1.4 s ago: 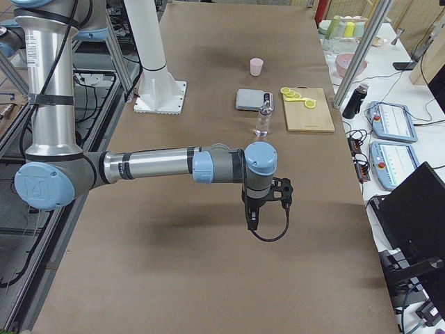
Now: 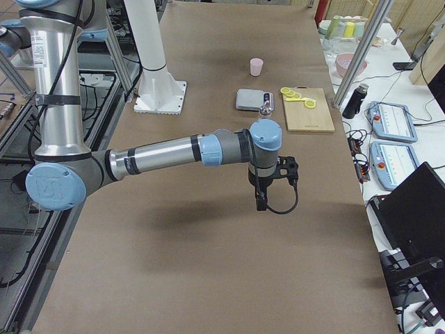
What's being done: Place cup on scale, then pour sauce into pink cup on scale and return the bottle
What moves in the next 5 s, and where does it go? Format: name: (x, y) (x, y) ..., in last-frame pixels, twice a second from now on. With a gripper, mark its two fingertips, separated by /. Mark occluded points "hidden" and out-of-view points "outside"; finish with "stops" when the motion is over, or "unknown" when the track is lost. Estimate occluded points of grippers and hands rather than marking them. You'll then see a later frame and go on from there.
robot's left gripper: outside/(268, 2) (270, 17)/(268, 23) (267, 36)/(264, 43) (264, 50)/(260, 56) (262, 56)/(258, 62) (261, 57)/(259, 62) (261, 58)/(259, 62) (260, 60)/(259, 62) (259, 62)/(259, 63) (260, 64)/(260, 64) (263, 64)/(263, 64)
robot's right gripper: (258, 185)/(260, 208) (255, 187)/(258, 209) (254, 187)/(256, 210) (253, 187)/(256, 210) (254, 187)/(256, 209) (252, 175)/(257, 197) (243, 170)/(250, 190) (237, 167)/(245, 186) (237, 163)/(247, 180) (241, 158)/(251, 176) (247, 149)/(257, 166)

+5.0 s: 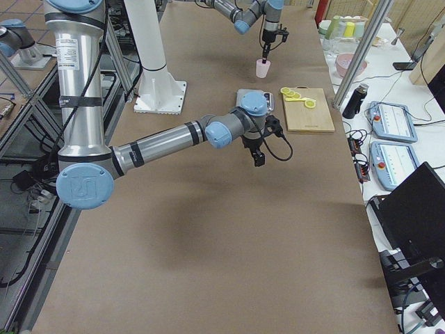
pink cup: (263, 68) hidden hidden hidden hidden hidden hidden hidden hidden (256, 90) (256, 90)
robot's left gripper: (263, 64)/(263, 64) (262, 66)/(262, 66) (256, 74)/(256, 75) (255, 80)/(255, 81) (258, 82)/(258, 82) (257, 85)/(257, 85) (256, 85)/(256, 86) (257, 80)/(255, 86) (257, 69)/(255, 75) (264, 53)/(262, 60) (268, 37)/(265, 45)
robot's right gripper: (247, 148)/(257, 165) (251, 138)/(262, 154) (259, 125)/(271, 139) (261, 116)/(273, 129) (259, 114)/(271, 126) (258, 114)/(269, 127) (258, 115)/(269, 127) (258, 115)/(269, 127) (257, 114)/(268, 126) (254, 114)/(265, 126) (252, 115)/(263, 127)

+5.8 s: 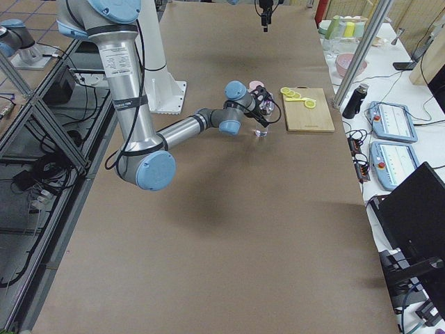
robot's right gripper: (255, 114)/(266, 125) (256, 114)/(267, 124) (258, 113)/(268, 124) (258, 113)/(269, 124) (258, 115)/(268, 125) (260, 116)/(268, 124) (261, 115)/(268, 122) (262, 113)/(269, 120) (263, 111)/(270, 119) (265, 111)/(271, 118) (263, 107)/(270, 113)

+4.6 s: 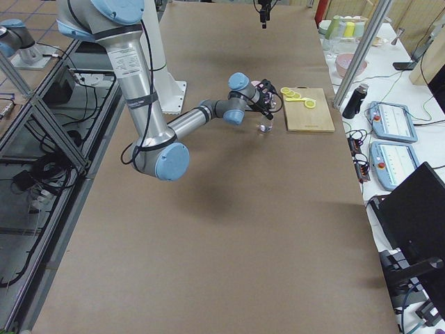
clear glass sauce bottle: (268, 115) (266, 111) (264, 108) (264, 107) (264, 106) (261, 106) (261, 102) (261, 98) (260, 99) stops
robot's left gripper: (267, 22)/(264, 29) (267, 22)/(264, 29) (267, 20)/(264, 28) (268, 11)/(264, 18) (267, 1)/(263, 8) outside/(260, 4) outside/(257, 3) outside/(253, 3) outside/(253, 2) stops
robot's right gripper: (265, 111)/(271, 118) (262, 105)/(269, 111) (261, 102)/(268, 107) (263, 101)/(269, 106) (262, 100)/(268, 104) (257, 101)/(264, 104) (255, 97)/(262, 99) (256, 94)/(263, 94) (256, 96)/(263, 95) (254, 99)/(262, 97) (253, 99)/(261, 97)

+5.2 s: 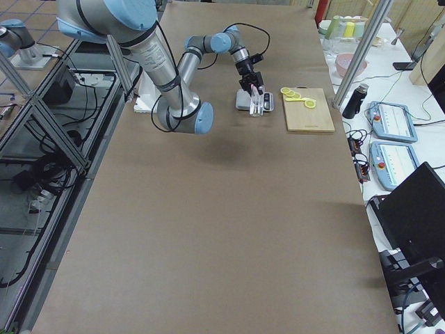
clear glass sauce bottle: (257, 101) (259, 100) (260, 99) (260, 98) (261, 96) (261, 94) (260, 93) stops
robot's right gripper: (253, 98)/(261, 96) (254, 99)/(262, 95) (256, 96)/(264, 91) (256, 96)/(264, 90) (256, 95)/(264, 89) (256, 94)/(264, 87) (255, 92)/(264, 84) stops

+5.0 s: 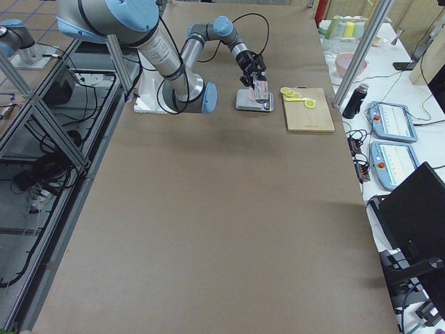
clear glass sauce bottle: (261, 90) (262, 90) (265, 91) (272, 98) (280, 106) (286, 113) (291, 121) (292, 128) (291, 135) (290, 141) (290, 146)
robot's left gripper: outside/(252, 1) outside/(252, 1) outside/(253, 0) outside outside outside outside stops
robot's right gripper: (256, 91)/(265, 82) (257, 91)/(265, 82) (260, 91)/(268, 84) (268, 96)/(275, 91) (277, 101)/(285, 99) (288, 103)/(296, 105) (292, 113)/(301, 117) (289, 121)/(297, 127) (287, 125)/(294, 133) (289, 136)/(296, 144) (289, 139)/(295, 148)

